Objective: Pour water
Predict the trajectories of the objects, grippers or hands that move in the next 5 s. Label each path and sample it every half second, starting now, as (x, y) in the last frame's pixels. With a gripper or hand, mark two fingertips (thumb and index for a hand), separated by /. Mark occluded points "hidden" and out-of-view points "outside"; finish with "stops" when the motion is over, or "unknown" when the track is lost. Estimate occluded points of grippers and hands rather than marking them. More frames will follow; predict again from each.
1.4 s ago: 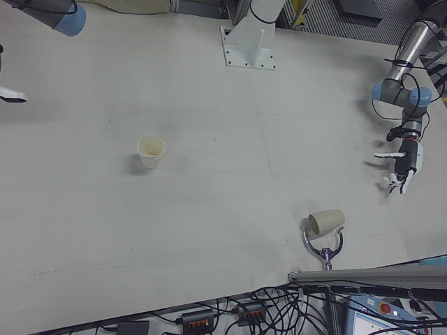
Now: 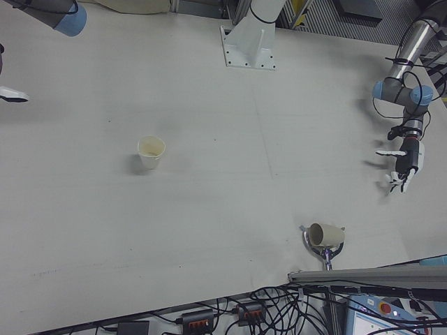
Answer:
beige cup: (326, 235) (326, 228) (326, 220) (330, 215) (340, 213) (355, 198) (370, 184) (384, 170) stops
reacher grabber claw: (302, 228)/(343, 229) (303, 220)/(343, 218) (304, 212)/(344, 208) (315, 211)/(345, 203) (339, 218)/(348, 204) (362, 206)/(373, 198) (385, 194)/(398, 192) (406, 184)/(420, 186) (371, 202)/(393, 205) (336, 221)/(365, 223) (301, 239)/(338, 241)
left robot hand: (29, 98)/(0, 202) (32, 101)/(0, 206) (36, 104)/(0, 209) (34, 100)/(0, 206) (25, 87)/(0, 194) (32, 79)/(0, 186) (38, 70)/(0, 178) (44, 62)/(0, 171) (63, 73)/(12, 182) (82, 84)/(24, 192) (101, 94)/(36, 202)
right robot hand: (376, 152)/(403, 192) (382, 141)/(415, 186) (388, 131)/(427, 180) (396, 125)/(438, 176) (404, 124)/(446, 175) (401, 126)/(446, 173) (399, 128)/(446, 171) (397, 129)/(446, 169) (392, 133)/(440, 171) (387, 136)/(434, 174) (383, 140)/(427, 176)

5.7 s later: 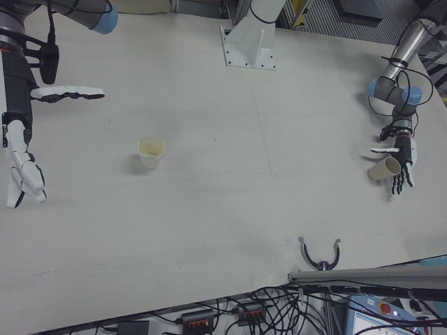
beige cup: (384, 170) (384, 170) (384, 170) (384, 170) (385, 168) (387, 166) (391, 163) (403, 156) (415, 150) (426, 144) (431, 140)
left robot hand: (104, 94)/(43, 200) (103, 96)/(40, 202) (101, 96)/(37, 203) (100, 96)/(35, 203) (100, 97)/(35, 204) (101, 97)/(37, 204) (105, 99)/(43, 203) (125, 104)/(68, 199) (144, 110)/(93, 194) (159, 115)/(114, 190) (152, 121)/(114, 186)
right robot hand: (371, 149)/(412, 186) (370, 152)/(410, 186) (369, 153)/(408, 187) (368, 152)/(406, 188) (370, 154)/(406, 189) (373, 157)/(406, 190) (378, 158)/(409, 189) (390, 152)/(417, 179) (403, 146)/(425, 170) (414, 140)/(433, 162) (420, 137)/(438, 157)

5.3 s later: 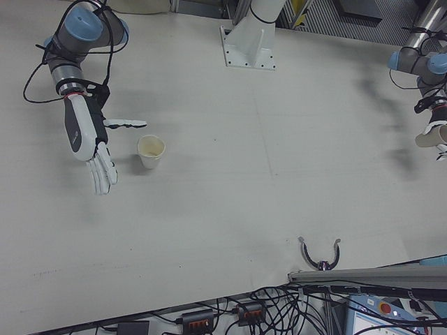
beige cup: (434, 137) (434, 137) (434, 137) (434, 137) (434, 137) (434, 137) (434, 137) (431, 137) (424, 136) (396, 140) (368, 143)
stack of white paper cups: (151, 151) (151, 151) (151, 151) (151, 151) (151, 150) (151, 149) (151, 147) (154, 144) (161, 140) (176, 135) (192, 131)
left robot hand: (147, 124)/(114, 183) (149, 127)/(120, 181) (152, 129)/(127, 178) (159, 130)/(135, 178) (162, 131)/(143, 174) (160, 132)/(151, 165) (159, 132)/(158, 156) (162, 131)/(166, 148) (171, 129)/(176, 140) (188, 125)/(193, 136) (204, 122)/(209, 133)
right robot hand: (423, 134)/(441, 154) (423, 134)/(441, 154) (423, 134)/(441, 154) (424, 134)/(441, 154) (424, 134)/(441, 154) (424, 134)/(441, 154) (424, 134)/(441, 154) (421, 134)/(438, 154) (412, 133)/(428, 155) (383, 134)/(399, 163) (354, 135)/(370, 170)

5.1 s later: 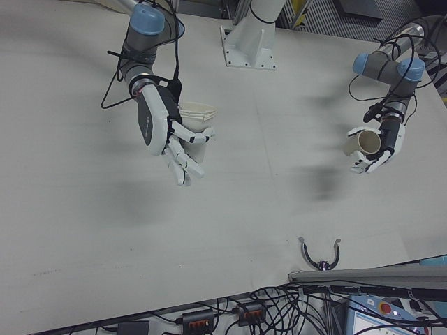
beige cup: (362, 144) (326, 131) (302, 120) (280, 110) (273, 103) (288, 106) (315, 124) (341, 142) (378, 156) (438, 165) (443, 162)
stack of white paper cups: (195, 130) (203, 129) (235, 112) (271, 92) (291, 66) (290, 49) (277, 57) (264, 64) (242, 74) (203, 91) (184, 96)
left robot hand: (207, 121)/(213, 132) (216, 120)/(222, 132) (250, 106)/(261, 123) (288, 89)/(306, 113) (311, 62)/(333, 86) (312, 41)/(334, 63) (298, 50)/(319, 75) (285, 59)/(303, 86) (262, 73)/(275, 97) (222, 100)/(222, 109) (205, 105)/(203, 115)
right robot hand: (348, 135)/(364, 172) (312, 120)/(318, 159) (288, 111)/(292, 146) (265, 104)/(269, 132) (259, 95)/(261, 128) (274, 97)/(276, 137) (301, 115)/(306, 155) (327, 133)/(336, 172) (366, 149)/(378, 185) (428, 161)/(443, 188) (437, 157)/(446, 185)

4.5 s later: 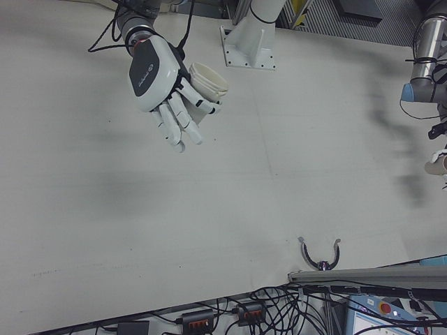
beige cup: (441, 165) (443, 162) (444, 158) (441, 158) (437, 158) (435, 157) (437, 155) (439, 158) (444, 176) (442, 180) (439, 181)
stack of white paper cups: (200, 92) (183, 96) (167, 100) (166, 100) (164, 99) (163, 99) (165, 100) (166, 101) (166, 101) (121, 162) (70, 232)
left robot hand: (220, 101)/(219, 110) (204, 105)/(202, 115) (190, 108)/(187, 119) (186, 108)/(185, 120) (183, 109)/(182, 121) (181, 109)/(181, 122) (182, 110)/(183, 122) (183, 110)/(185, 122) (184, 110)/(185, 122) (171, 127)/(166, 148) (156, 147)/(144, 177)
right robot hand: (432, 161)/(446, 188) (437, 157)/(446, 185) (441, 154)/(446, 181) (436, 154)/(446, 181) (431, 155)/(446, 180) (429, 154)/(446, 179) (432, 151)/(446, 175) (435, 149)/(446, 172) (437, 148)/(446, 170) (438, 142)/(446, 167) (438, 136)/(446, 163)

